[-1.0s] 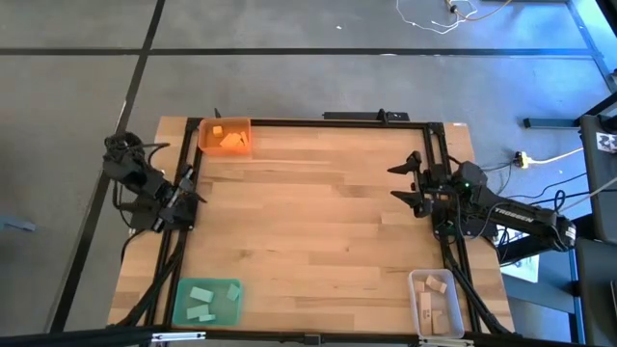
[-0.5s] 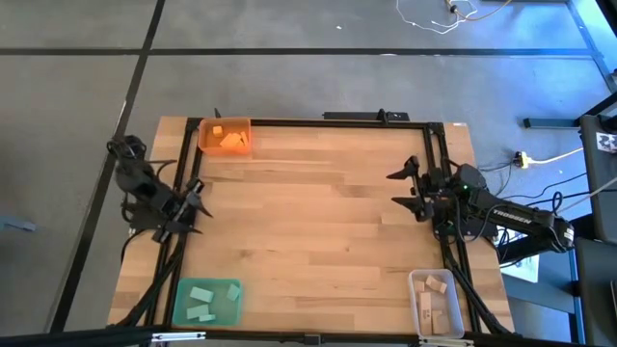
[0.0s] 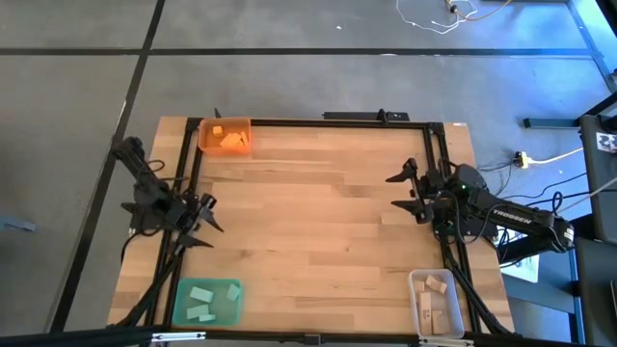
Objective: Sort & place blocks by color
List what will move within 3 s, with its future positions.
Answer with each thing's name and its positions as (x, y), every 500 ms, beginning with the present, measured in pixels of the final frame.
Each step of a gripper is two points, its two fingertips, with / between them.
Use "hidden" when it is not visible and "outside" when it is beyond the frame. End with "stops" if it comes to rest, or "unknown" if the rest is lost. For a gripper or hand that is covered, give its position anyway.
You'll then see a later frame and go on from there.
robot's left gripper: (222, 233)/(213, 247) (234, 213)/(231, 228) (235, 202)/(235, 216) stops

